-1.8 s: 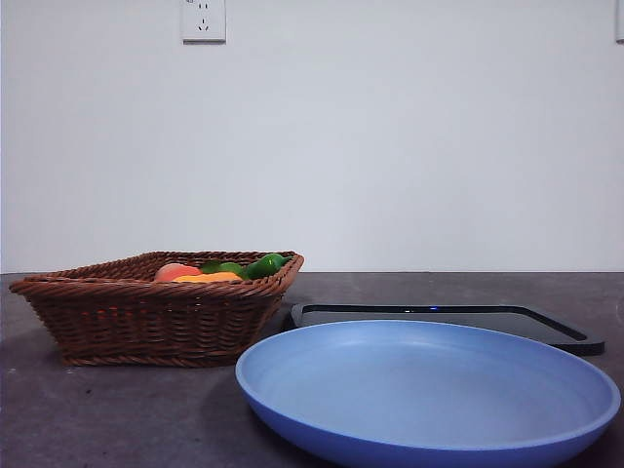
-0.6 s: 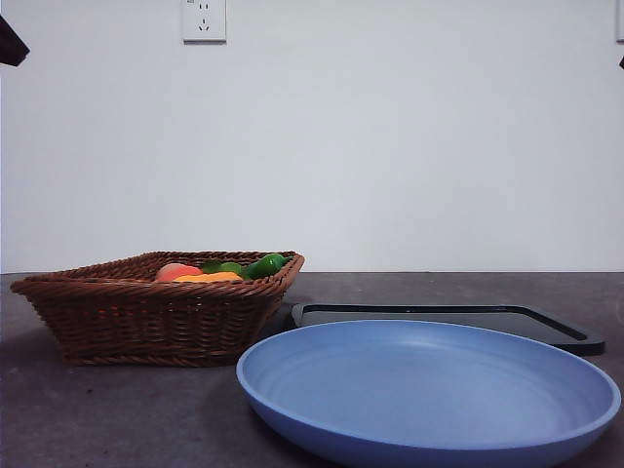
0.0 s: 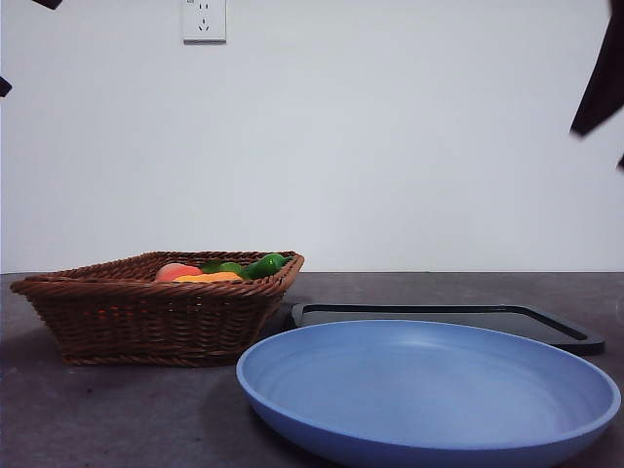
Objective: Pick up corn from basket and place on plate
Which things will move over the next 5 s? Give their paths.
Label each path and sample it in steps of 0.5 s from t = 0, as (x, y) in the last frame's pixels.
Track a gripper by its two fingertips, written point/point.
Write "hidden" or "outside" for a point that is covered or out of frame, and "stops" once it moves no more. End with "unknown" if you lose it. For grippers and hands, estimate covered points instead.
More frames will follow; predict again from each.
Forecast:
blue plate: (428, 394) (428, 394) (423, 393) (467, 317) (529, 174) (538, 143) (538, 141) (483, 196) (439, 228) (427, 235) (430, 243)
orange corn cob: (205, 296) (205, 296) (205, 296) (205, 296) (205, 296) (205, 296) (203, 297) (236, 181) (319, 153) (380, 191) (414, 219)
left gripper: (58, 5)/(8, 92) (58, 5)/(8, 92) (60, 10)/(9, 97) (125, 61)/(65, 123) (220, 188)/(153, 215) (243, 286)/(179, 297) (227, 308)/(176, 312) (266, 187)/(214, 194) (356, 155)/(297, 165) (414, 189)/(347, 202) (414, 126)/(351, 162)
right gripper: (576, 134)/(620, 168) (531, 290)/(571, 310) (519, 365)/(542, 370) (576, 280)/(592, 282) outside outside outside (561, 221)/(575, 229) (547, 229)/(558, 239) (537, 235)/(546, 247) (538, 240)/(547, 251)

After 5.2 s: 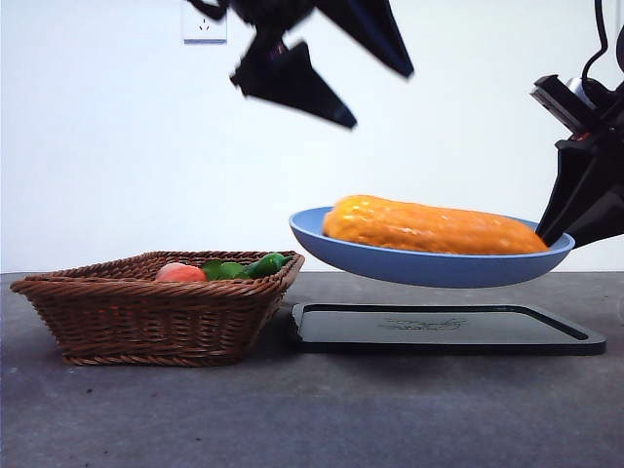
blue plate: (432, 247) (430, 274) (426, 308) stops
orange corn cob: (433, 231) (431, 260) (426, 300) stops
right gripper: (539, 244)/(548, 254) (519, 272)/(527, 280) (511, 307)/(523, 312) (533, 223)/(563, 241) (568, 40)/(604, 68) outside (622, 125)/(622, 156) stops

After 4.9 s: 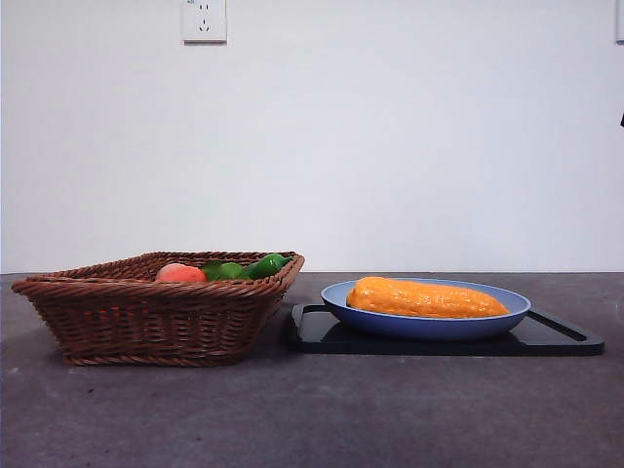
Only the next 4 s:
right gripper: (621, 125)/(622, 156) (621, 125)/(622, 156) (606, 87)/(612, 104) outside outside outside outside outside outside

